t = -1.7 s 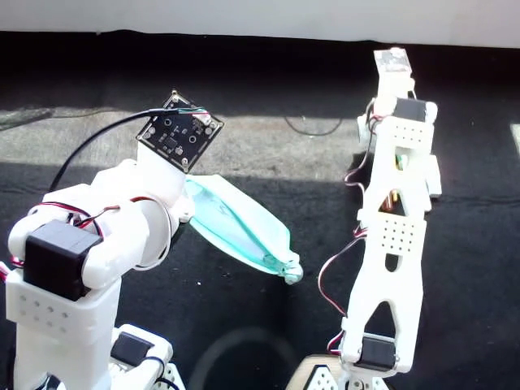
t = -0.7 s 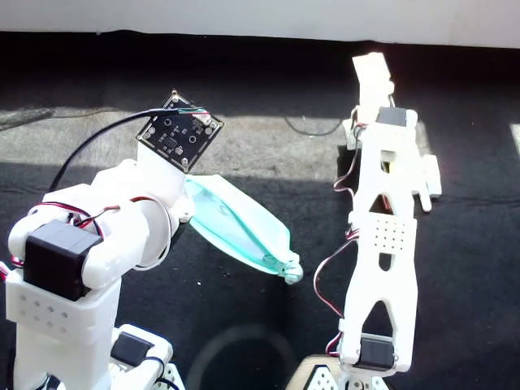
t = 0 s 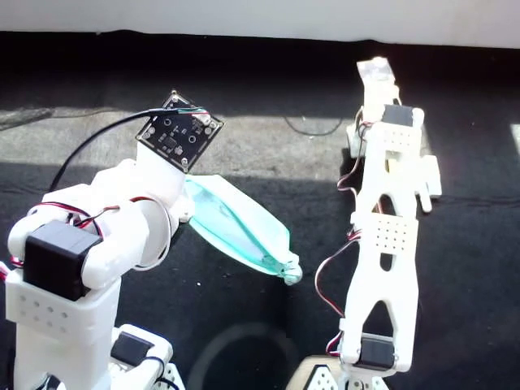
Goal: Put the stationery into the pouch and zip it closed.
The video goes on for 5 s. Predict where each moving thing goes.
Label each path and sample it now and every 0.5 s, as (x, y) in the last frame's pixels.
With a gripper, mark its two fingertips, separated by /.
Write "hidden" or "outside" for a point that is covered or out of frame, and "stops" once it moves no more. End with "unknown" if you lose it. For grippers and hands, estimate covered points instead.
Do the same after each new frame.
red pen: (377, 171) (371, 213) (365, 255) (359, 297) (364, 296) (370, 295) hidden (363, 270) (360, 267) (357, 263) (357, 263)
right gripper: (371, 161)/(381, 160) (365, 198)/(375, 197) (358, 235)/(369, 234) (352, 272)/(362, 271) (355, 272)/(366, 269) (359, 271)/(370, 268) (363, 275)/(378, 271) (357, 245)/(375, 240) (351, 241)/(370, 236) (344, 238)/(364, 233) (345, 241)/(361, 236)

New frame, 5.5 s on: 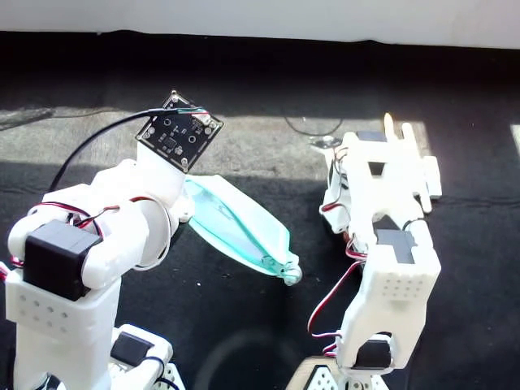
teal mesh zipper pouch: (237, 225) (237, 225) (238, 215) (239, 195) (242, 165) (240, 159) (241, 155) (242, 149) (244, 143) (247, 138) (247, 137)
red pen: (357, 263) (359, 266) (366, 219) (373, 146) (350, 114) (259, 94) (250, 80) (248, 81) (248, 111) (248, 154) (233, 165)
left gripper: (185, 185)/(190, 188) (185, 185)/(190, 188) (181, 177)/(186, 180) (177, 158)/(182, 161) (182, 123)/(187, 125) (179, 114)/(185, 115) (181, 106)/(186, 108) (184, 97)/(190, 99) (188, 89)/(194, 90) (193, 81)/(199, 82) (194, 80)/(200, 81)
right gripper: (345, 244)/(357, 240) (347, 243)/(357, 240) (358, 187)/(373, 186) (373, 109)/(396, 109) (352, 85)/(381, 83) (246, 53)/(268, 47) (234, 38)/(256, 32) (230, 39)/(251, 33) (236, 61)/(261, 54) (249, 91)/(280, 82) (351, 99)/(388, 97)

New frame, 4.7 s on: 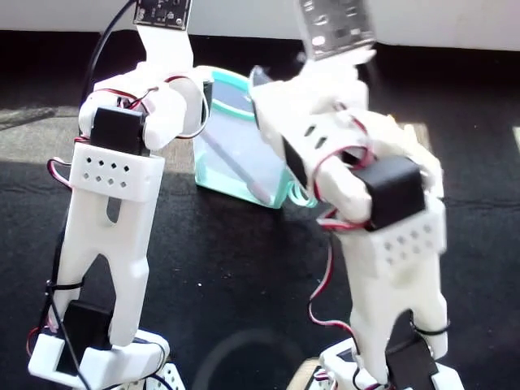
yellow pen: (393, 158) (393, 158) (393, 158) hidden (393, 158) (393, 158) (393, 158) (393, 158) (392, 157) (384, 156) (378, 182)
right gripper: (256, 69)/(301, 57) (414, 119)/(445, 124) (407, 129)/(437, 134) (394, 146)/(420, 149) (382, 152)/(401, 153) (386, 154)/(401, 154) (387, 156)/(400, 156) (387, 158)/(398, 158) (386, 156)/(395, 156) (378, 139)/(388, 139) (371, 159)/(381, 157)

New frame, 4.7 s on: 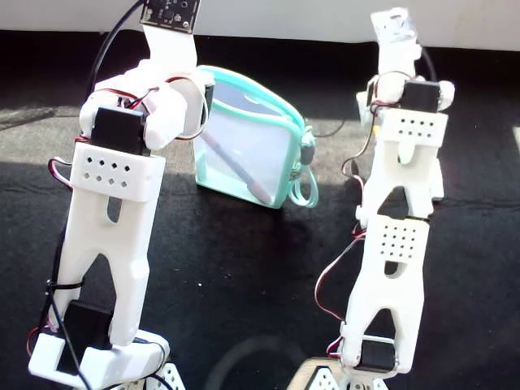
yellow pen: (381, 155) (376, 199) (370, 243) (365, 287) (360, 284) (356, 281) (361, 269) hidden (362, 267) (359, 275) (367, 223)
right gripper: (375, 132)/(385, 132) (368, 176)/(378, 174) (361, 220)/(371, 217) (354, 263)/(364, 260) (351, 255)/(361, 253) (348, 247)/(358, 245) (349, 249)/(361, 245) (347, 254)/(366, 246) (348, 245)/(362, 240) (346, 251)/(357, 247) (360, 188)/(372, 187)

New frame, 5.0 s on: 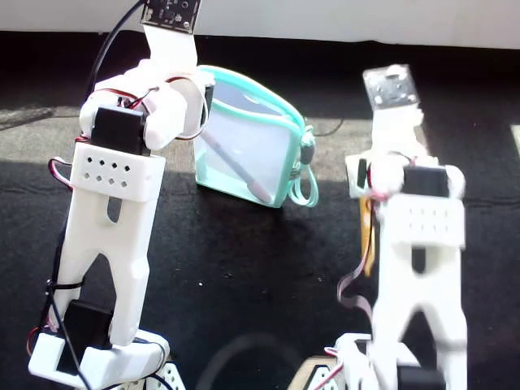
yellow pen: (367, 223) (326, 162) (284, 101) (261, 92) (256, 150) (251, 171) stops
right gripper: (360, 188)/(372, 187) (318, 127)/(334, 124) (277, 65)/(296, 61) (252, 55)/(273, 50) (295, 49)/(340, 42) (385, 85)/(430, 88) (411, 142)/(439, 147) (399, 151)/(421, 154) (397, 156)/(418, 158) (395, 162)/(416, 162) (390, 165)/(409, 165)

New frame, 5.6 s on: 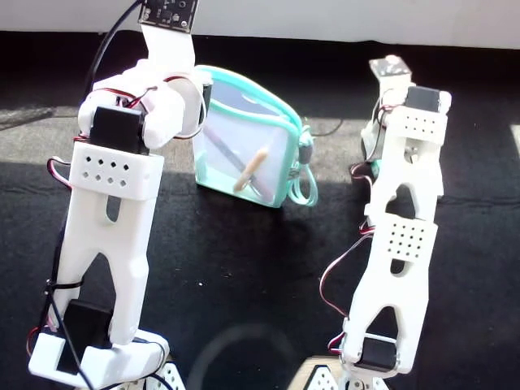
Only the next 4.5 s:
green and white glue stick: (383, 171) (380, 203) (368, 244) (366, 245) (365, 242) (366, 235) (337, 182) (301, 117) (264, 53) (243, 71)
right gripper: (375, 166)/(393, 164) (370, 193)/(389, 192) (358, 231)/(377, 229) (354, 230)/(374, 228) (352, 228)/(373, 224) (354, 223)/(373, 219) (323, 166)/(346, 162) (285, 97)/(312, 92) (246, 28)/(279, 23) (224, 46)/(255, 40)

